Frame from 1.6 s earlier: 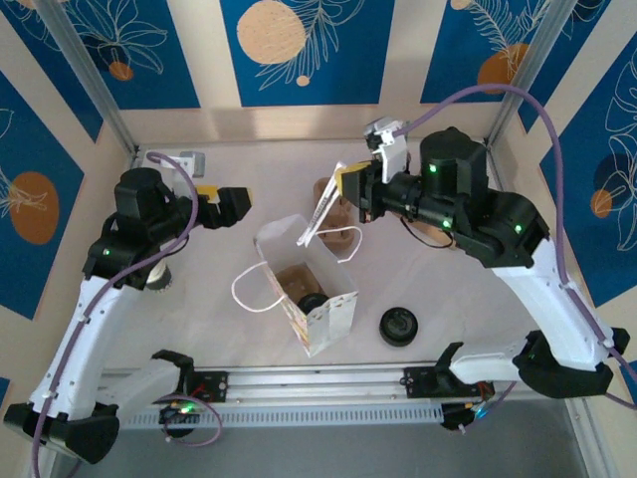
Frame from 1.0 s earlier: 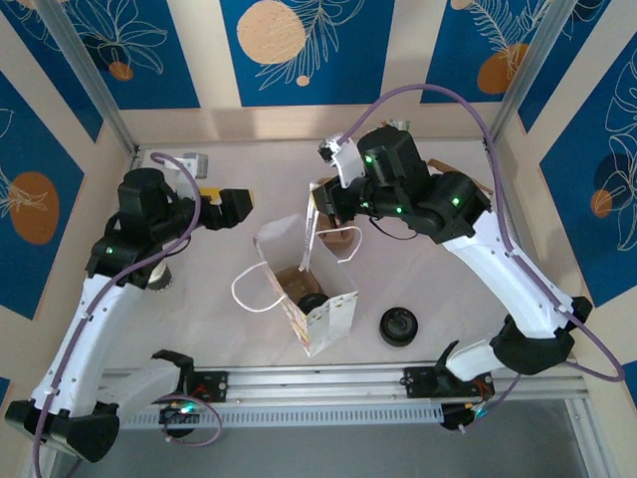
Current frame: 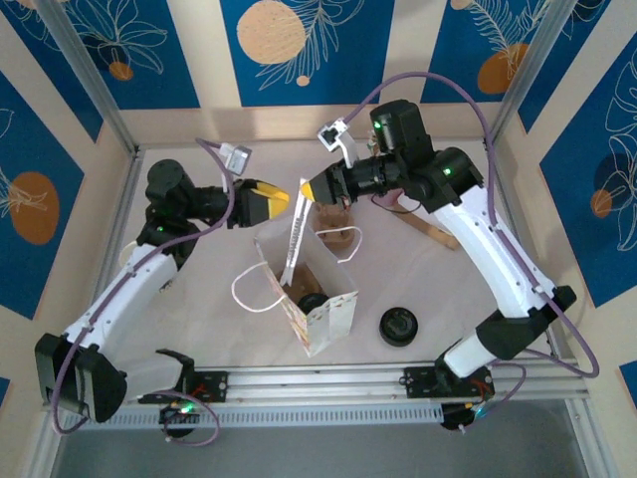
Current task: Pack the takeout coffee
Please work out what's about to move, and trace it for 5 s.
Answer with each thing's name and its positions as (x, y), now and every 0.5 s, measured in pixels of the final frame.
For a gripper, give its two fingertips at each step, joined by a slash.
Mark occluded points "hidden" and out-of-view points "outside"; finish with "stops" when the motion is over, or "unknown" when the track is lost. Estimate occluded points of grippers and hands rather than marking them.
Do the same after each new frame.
white paper-wrapped straw: (299, 234) (298, 235) (297, 237) (299, 239) (302, 242) (300, 263) (298, 289) (297, 299) stops
white paper-wrapped straw: (294, 232) (293, 233) (293, 235) (292, 235) (292, 235) (291, 228) (289, 220) (316, 193) (385, 134) (408, 140) (406, 141)
robot's left gripper: (289, 199)/(287, 205) (298, 209)/(297, 212) (291, 204)/(292, 212) (298, 203)/(297, 207) (298, 205)/(298, 205) (283, 192)/(283, 192) (285, 187)/(285, 187) (289, 171)/(292, 182) (237, 143)/(262, 156) (220, 166)/(253, 170) (225, 175)/(257, 177)
robot's right gripper: (304, 191)/(304, 190) (299, 193)/(299, 192) (300, 193)/(301, 193) (300, 194)/(300, 193) (299, 194)/(300, 192) (293, 197)/(303, 187) (284, 183)/(291, 178) (289, 168)/(289, 167) (406, 106)/(406, 106) (442, 86)/(443, 86) (424, 99)/(424, 99)

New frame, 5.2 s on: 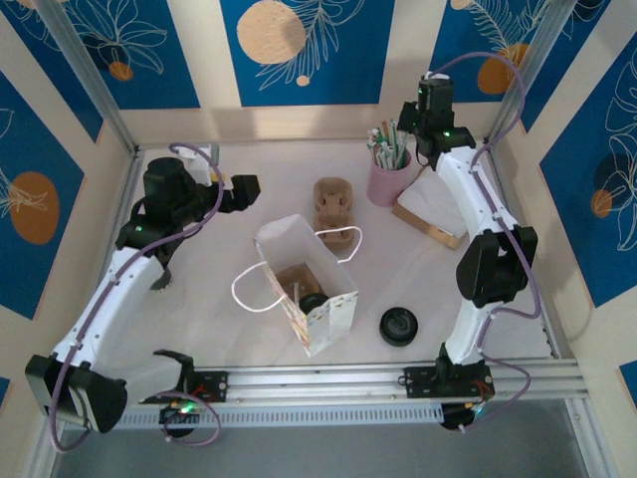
robot's left gripper: (224, 176)/(256, 178) (226, 176)/(257, 177) (225, 180)/(256, 179) (231, 190)/(261, 187) (235, 196)/(264, 191) stops
robot's right gripper: (415, 111)/(417, 111) (398, 130)/(426, 135) (442, 165)/(464, 179) (415, 192)/(431, 201) (410, 198)/(425, 203) (416, 205)/(418, 205) (413, 193)/(428, 197) (415, 201)/(422, 203) (419, 200)/(419, 200) (428, 193)/(428, 193) (440, 168)/(441, 168)

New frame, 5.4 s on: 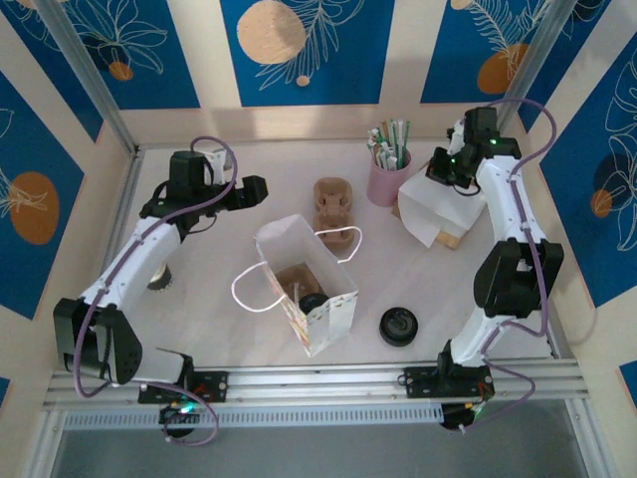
white paper napkin: (440, 205) (416, 219) (416, 219) (418, 220) (424, 193) (377, 178) (315, 215) (305, 238) (307, 247) (300, 261) (295, 263)
robot's left gripper: (237, 192)/(265, 187) (237, 192)/(265, 187) (238, 192)/(265, 187) (237, 192)/(265, 186) (236, 190)/(263, 185) (225, 187)/(253, 184) (209, 200)/(240, 197) (208, 203)/(239, 200) stops
robot's right gripper: (430, 175)/(431, 175) (392, 197)/(419, 206) (377, 207)/(411, 206) (383, 214)/(408, 211) (409, 195)/(410, 195) (384, 168)/(385, 168) (317, 215)/(318, 214) (317, 228)/(317, 227) (310, 243)/(310, 242) (289, 260)/(289, 260) (285, 275)/(300, 260)

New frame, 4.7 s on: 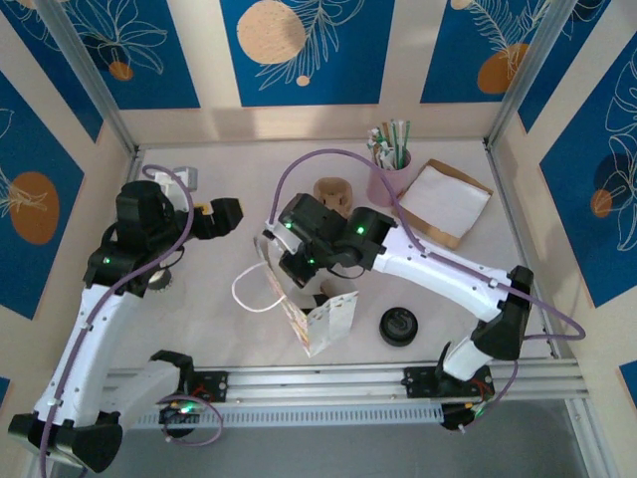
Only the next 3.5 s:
robot's left gripper: (208, 207)/(239, 203) (204, 206)/(236, 202) (185, 191)/(222, 184) (183, 225)/(220, 220) (183, 236)/(219, 237) (189, 224)/(224, 227) stops
robot's right gripper: (287, 265)/(287, 265) (287, 267)/(308, 246) (355, 195)/(393, 183) (427, 209)/(464, 219) (439, 231)/(472, 243) (432, 224)/(465, 232) (423, 224)/(457, 226) (403, 227)/(434, 226)

